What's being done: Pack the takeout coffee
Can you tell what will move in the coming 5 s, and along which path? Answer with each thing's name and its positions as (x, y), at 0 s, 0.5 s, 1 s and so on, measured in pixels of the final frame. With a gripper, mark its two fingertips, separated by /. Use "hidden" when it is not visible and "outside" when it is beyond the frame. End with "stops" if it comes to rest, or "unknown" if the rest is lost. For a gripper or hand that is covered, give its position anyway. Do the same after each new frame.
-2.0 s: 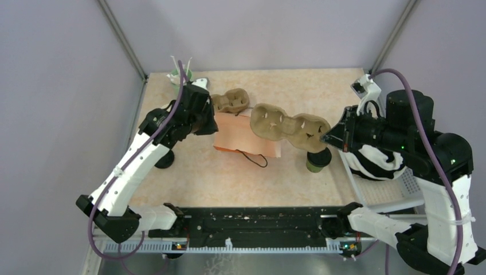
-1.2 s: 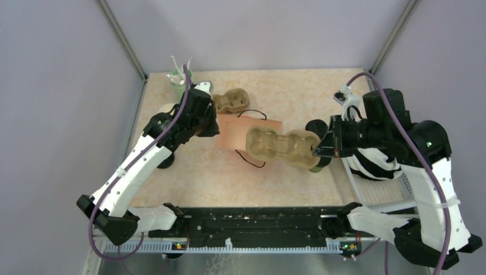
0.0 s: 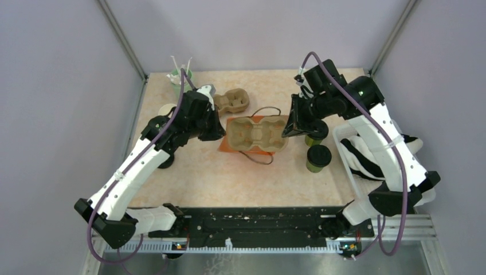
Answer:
brown cardboard cup carrier: (257, 134) (254, 132) (252, 131) (251, 131) (252, 133) (254, 136) (253, 137) (249, 137) (247, 133) (252, 138) (259, 150)
orange paper bag: (254, 135) (253, 134) (252, 133) (253, 133) (255, 134) (257, 136) (256, 136) (252, 136) (249, 133) (254, 139) (262, 154)
robot's left gripper: (225, 133)/(225, 133) (226, 134)/(226, 134) (226, 136)/(226, 136) (223, 135)/(223, 135) (225, 131)/(225, 131) (227, 134)/(227, 134) (227, 137)/(227, 137) (225, 138)/(225, 138) (220, 135)/(220, 135) (230, 139)/(230, 139) (232, 148)/(232, 148)
robot's right gripper: (284, 135)/(284, 135) (284, 137)/(284, 137) (277, 136)/(277, 136) (278, 127)/(278, 127) (280, 132)/(280, 132) (278, 137)/(278, 137) (275, 138)/(275, 138) (273, 132)/(274, 132) (268, 128)/(268, 128) (271, 136)/(272, 136) (282, 150)/(282, 150)

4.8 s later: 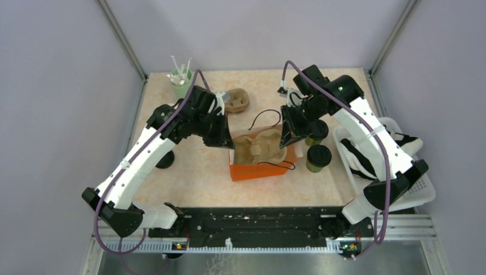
brown cardboard cup carrier: (259, 148) (258, 154) (257, 153) (257, 153) (257, 155) (257, 160) hidden (253, 144) hidden hidden hidden
orange paper bag: (262, 153) (263, 157) (261, 157) (261, 157) (261, 157) (259, 155) (259, 154) (256, 144) (254, 141) (253, 146) (253, 146)
robot's left gripper: (234, 147)/(234, 147) (232, 145)/(232, 145) (231, 145)/(231, 145) (230, 146)/(230, 146) (230, 146)/(230, 146) (229, 145)/(229, 145) (225, 146)/(229, 146) (223, 136)/(223, 136) (214, 135)/(225, 134) (211, 135)/(224, 133) (210, 139)/(225, 137)
robot's right gripper: (281, 146)/(281, 146) (280, 153)/(280, 153) (278, 154)/(278, 154) (278, 153)/(278, 153) (278, 152)/(279, 152) (279, 139)/(291, 141) (289, 137)/(303, 138) (289, 130)/(289, 130) (280, 127)/(301, 128) (314, 153)/(340, 153) (309, 154)/(333, 153)

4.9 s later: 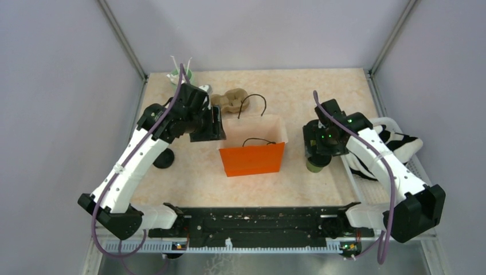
orange paper bag: (253, 146) (253, 146) (253, 146) (253, 146) (253, 146) (253, 146) (253, 146) (252, 146) (248, 145) (245, 140) (243, 136)
green coffee cup with black lid: (318, 158) (318, 158) (319, 158) (319, 158) (319, 158) (320, 159) (321, 159) (320, 151) (312, 121) (289, 116) (257, 131)
robot's left gripper: (210, 138)/(225, 137) (211, 140)/(225, 138) (210, 140)/(225, 139) (210, 140)/(225, 139) (210, 140)/(225, 139) (211, 140)/(225, 139) (211, 140)/(225, 139) (212, 141)/(224, 140) (216, 135)/(216, 135) (216, 115)/(216, 115) (216, 118)/(216, 118)
robot's right gripper: (308, 155)/(333, 154) (310, 154)/(333, 154) (310, 153)/(332, 152) (310, 153)/(333, 153) (311, 153)/(332, 152) (312, 153)/(330, 153) (314, 154)/(332, 153) (314, 148)/(333, 147) (314, 119)/(332, 114) (302, 107)/(317, 98) (268, 132)/(278, 118)

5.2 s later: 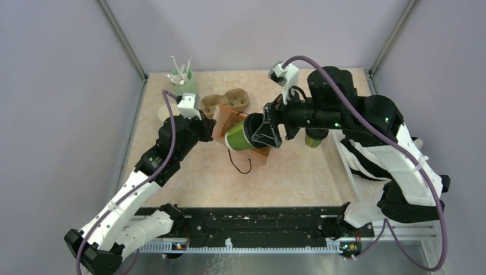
robot's left gripper: (215, 120)/(215, 120) (214, 125)/(214, 125) (211, 135)/(211, 135) (208, 139)/(208, 139) (209, 144)/(209, 144) (208, 146)/(208, 146) (210, 146)/(210, 146) (208, 145)/(208, 145) (210, 146)/(210, 146) (212, 146)/(212, 146) (209, 142)/(209, 142)
robot's right gripper: (254, 136)/(266, 121) (241, 149)/(254, 131) (238, 152)/(249, 134) (240, 168)/(246, 151) (246, 160)/(250, 144) (249, 156)/(251, 140) (250, 155)/(251, 139) (257, 151)/(258, 135) (260, 147)/(260, 132) (260, 140)/(260, 125) (258, 143)/(258, 127)

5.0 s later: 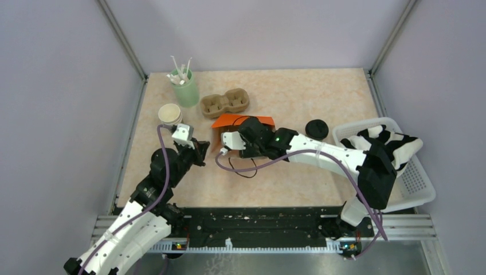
orange paper bag: (243, 135) (243, 136) (243, 135) (242, 134) (241, 134) (238, 144) (233, 153) (232, 154) (230, 155) (229, 158) (228, 159)
robot's left gripper: (209, 142)/(209, 142) (210, 143)/(210, 143) (211, 147)/(211, 147) (211, 146)/(211, 146) (211, 146)/(211, 146) (206, 139)/(206, 139) (199, 141)/(199, 141) (196, 141)/(196, 141) stops
robot's right gripper: (258, 142)/(257, 127) (256, 142)/(256, 127) (256, 141)/(256, 126) (255, 140)/(255, 126) (252, 140)/(252, 126) (251, 155)/(252, 140) (250, 170)/(251, 156) (248, 174)/(249, 159) (244, 175)/(249, 154) (237, 173)/(243, 151) (229, 167)/(240, 143)

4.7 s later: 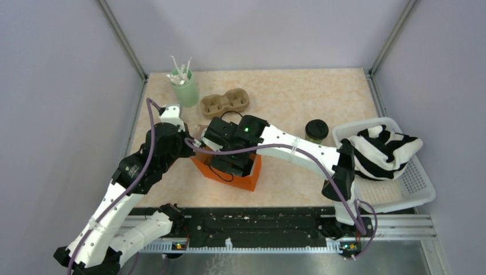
brown cardboard cup carrier: hidden hidden hidden hidden (233, 158) (235, 156) (241, 152) (249, 149) stops
orange paper bag: (228, 159) (228, 159) (233, 151) (231, 152) (230, 152) (231, 149) (238, 145) (248, 141) stops
green coffee cup with black lid: hidden (244, 168) (248, 161) (246, 161) (243, 162) stops
robot's left gripper: (194, 140)/(194, 140) (194, 139)/(194, 139) (209, 120)/(209, 120) (202, 119)/(218, 116) (179, 162)/(191, 155) (214, 194)/(218, 191) (221, 177)/(226, 174) (225, 157)/(235, 155) (200, 158)/(220, 154) (203, 190)/(215, 181) (222, 183)/(228, 178)
robot's right gripper: (237, 172)/(244, 151) (228, 164)/(243, 141) (268, 131)/(293, 122) (284, 122)/(309, 118) (272, 128)/(293, 124) (262, 145)/(281, 142) (257, 167)/(276, 164) (254, 174)/(274, 173) (279, 160)/(301, 157) (287, 116)/(309, 119) (275, 123)/(295, 124)

